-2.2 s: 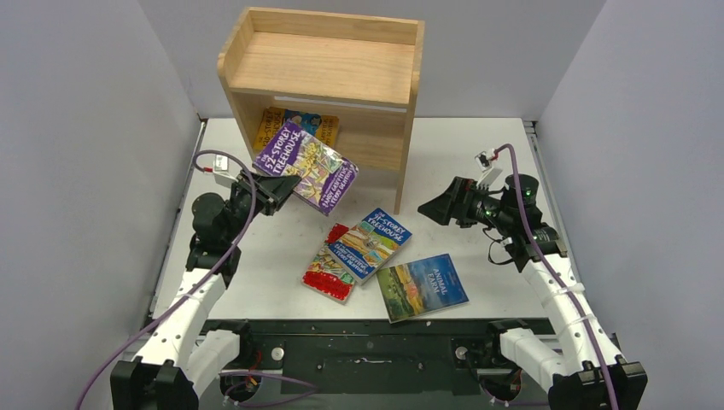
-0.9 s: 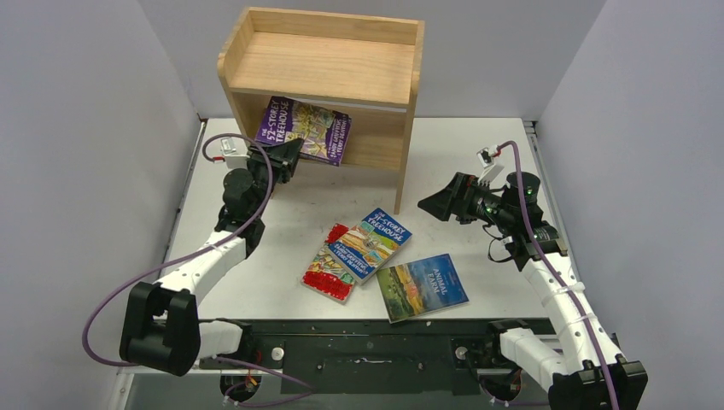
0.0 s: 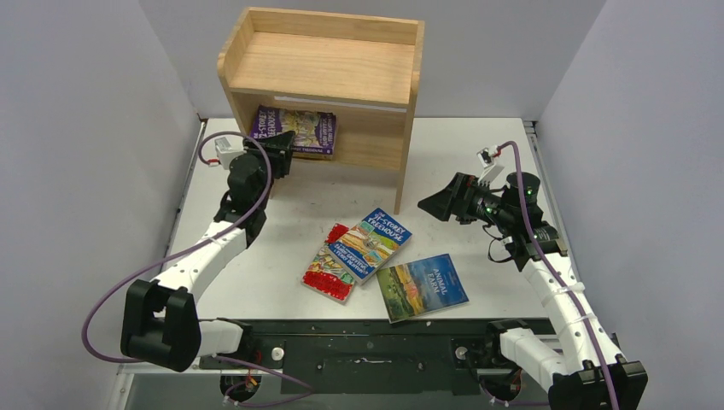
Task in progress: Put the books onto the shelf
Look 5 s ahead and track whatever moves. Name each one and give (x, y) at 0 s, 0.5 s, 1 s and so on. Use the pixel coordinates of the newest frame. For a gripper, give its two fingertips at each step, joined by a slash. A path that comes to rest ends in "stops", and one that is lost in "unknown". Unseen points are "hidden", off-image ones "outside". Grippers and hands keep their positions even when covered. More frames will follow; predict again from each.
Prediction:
robot's left gripper: (291, 143)/(291, 132) (289, 156)/(291, 129) (290, 165)/(293, 134) (289, 161)/(291, 141) (290, 154)/(290, 149) (292, 149)/(293, 144) (290, 154)/(293, 134) (285, 159)/(291, 129) (288, 155)/(291, 142) (288, 154)/(290, 145) (283, 154)/(286, 147)

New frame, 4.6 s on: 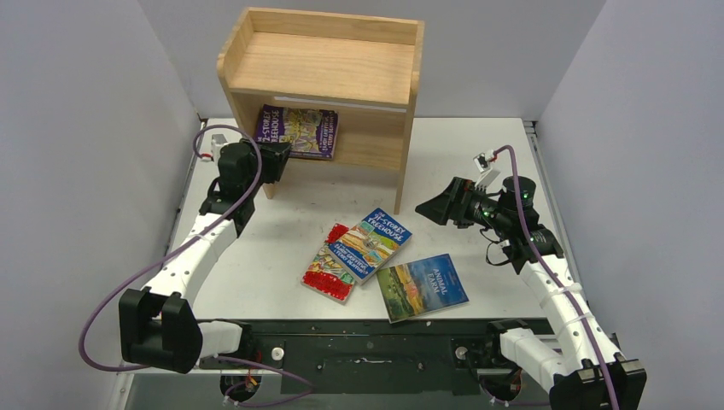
robot's left gripper: (286, 154)/(288, 144) (293, 153)/(301, 146) (322, 146)/(342, 146) (323, 146)/(345, 153) (318, 145)/(337, 151) (310, 142)/(329, 147) (303, 141)/(336, 147) (259, 161)/(288, 160) (268, 161)/(287, 162) (270, 152)/(285, 153) (269, 151)/(283, 152)
robot's right gripper: (417, 207)/(435, 208) (416, 208)/(435, 209) (413, 209)/(432, 209) (413, 209)/(431, 210) (412, 210)/(431, 210) (412, 210)/(431, 210) (411, 211)/(430, 210) (407, 213)/(426, 212) stops

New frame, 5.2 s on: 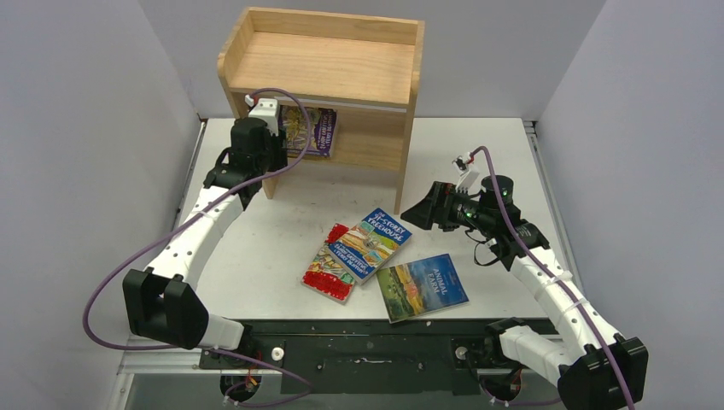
blue Treehouse book: (370, 243) (370, 243) (370, 243) (370, 243) (370, 243) (375, 243) (381, 243) (379, 241) (381, 249) (381, 253) (378, 256)
robot's left gripper: (268, 152)/(282, 152) (270, 150)/(284, 151) (270, 164)/(291, 166) (313, 254)/(336, 257) (330, 237)/(351, 238) (352, 246)/(370, 247) (351, 247)/(370, 248) (352, 249)/(370, 251) (348, 246)/(367, 248) (353, 253)/(367, 249) (361, 252)/(365, 250)
robot's right gripper: (402, 215)/(421, 214) (402, 215)/(422, 214) (414, 213)/(440, 218) (413, 256)/(432, 272) (391, 245)/(404, 265) (387, 241)/(397, 262) (392, 243)/(405, 264) (394, 250)/(396, 254) (398, 249)/(401, 252) (397, 259)/(400, 262) (398, 260)/(400, 262)

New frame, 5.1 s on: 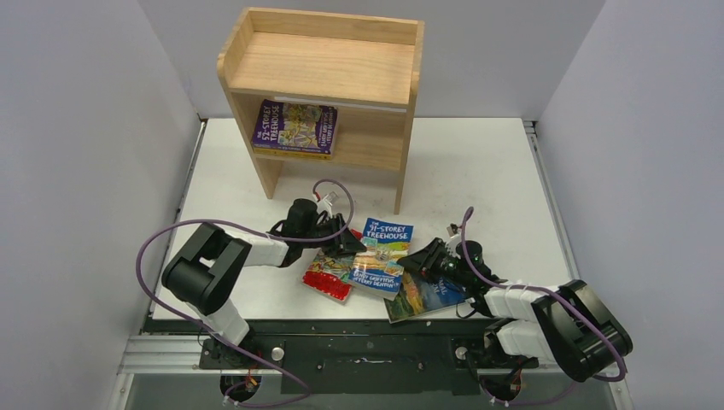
blue Treehouse book: (378, 257) (368, 252) (357, 247) (352, 239) (357, 228) (358, 225) (353, 225) (354, 226) (353, 233) (330, 207) (319, 165)
robot's left gripper: (362, 251)/(366, 249) (345, 241)/(350, 240) (328, 236)/(332, 235) (332, 229)/(335, 227) (335, 216)/(338, 214) (335, 212)/(337, 209) (330, 212)/(333, 209) (333, 215)/(337, 210) (338, 222)/(339, 221) (311, 201)/(314, 199) (298, 165)/(299, 162)
robot's right gripper: (398, 261)/(401, 264) (418, 213)/(441, 223) (415, 221)/(437, 231) (388, 237)/(388, 248) (375, 238)/(371, 249) (368, 233)/(362, 242) (367, 234)/(365, 236) (367, 235)/(365, 237) (368, 239)/(366, 241) (394, 197)/(408, 192) (409, 202)/(433, 198)

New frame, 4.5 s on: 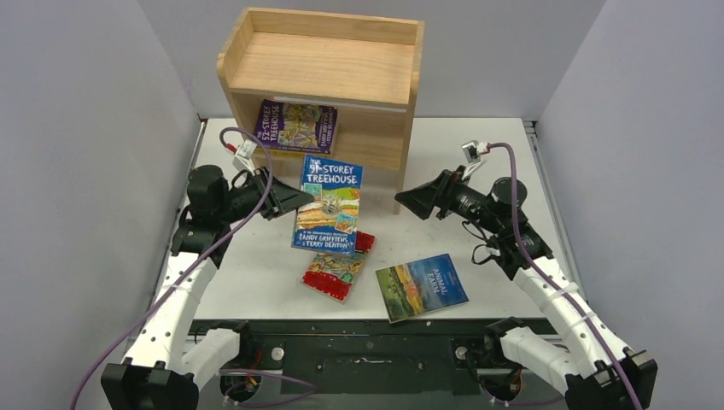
blue Treehouse book: (328, 205) (318, 161) (311, 138) (305, 128) (294, 121) (291, 121) (291, 120) (291, 121) (292, 124) stops
robot's left gripper: (310, 198)/(312, 196) (297, 163)/(298, 159) (292, 142)/(292, 137) (289, 132)/(289, 128) (283, 127)/(283, 122) (283, 134)/(282, 129) (285, 137)/(283, 132) (285, 141)/(280, 121) (283, 133)/(277, 101) (290, 144)/(283, 111) (290, 152)/(282, 118)
robot's right gripper: (397, 194)/(413, 189) (409, 201)/(433, 198) (409, 200)/(434, 197) (409, 201)/(433, 198) (408, 203)/(432, 200) (407, 204)/(430, 201) (406, 204)/(429, 202) (406, 206)/(429, 204) (406, 210)/(429, 208) stops

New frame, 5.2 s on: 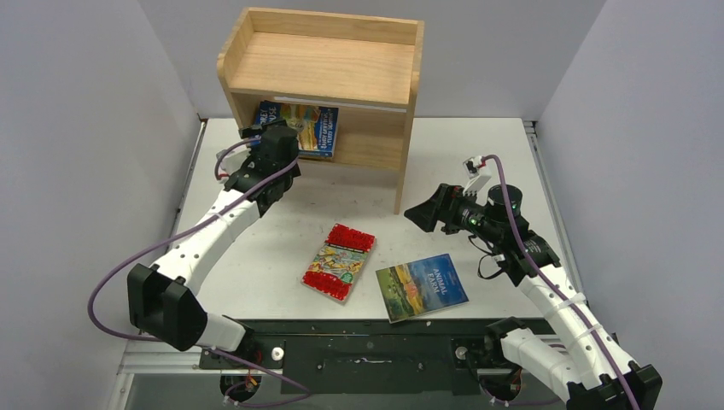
robot's left gripper: (289, 154)/(280, 120) (285, 173)/(280, 137) (283, 183)/(312, 169) (266, 166)/(302, 165) (267, 160)/(303, 160) (269, 151)/(301, 151) (271, 147)/(301, 147) (263, 147)/(292, 146) (253, 143)/(284, 141) (285, 148)/(318, 151) (303, 214)/(336, 221)
robot's right gripper: (406, 212)/(428, 210) (405, 213)/(426, 211) (403, 213)/(423, 211) (402, 213)/(423, 211) (402, 213)/(423, 211) (402, 213)/(423, 212) (402, 213)/(424, 211) (402, 213)/(424, 211) (402, 213)/(424, 212) (402, 213)/(423, 213) (440, 239)/(471, 249)

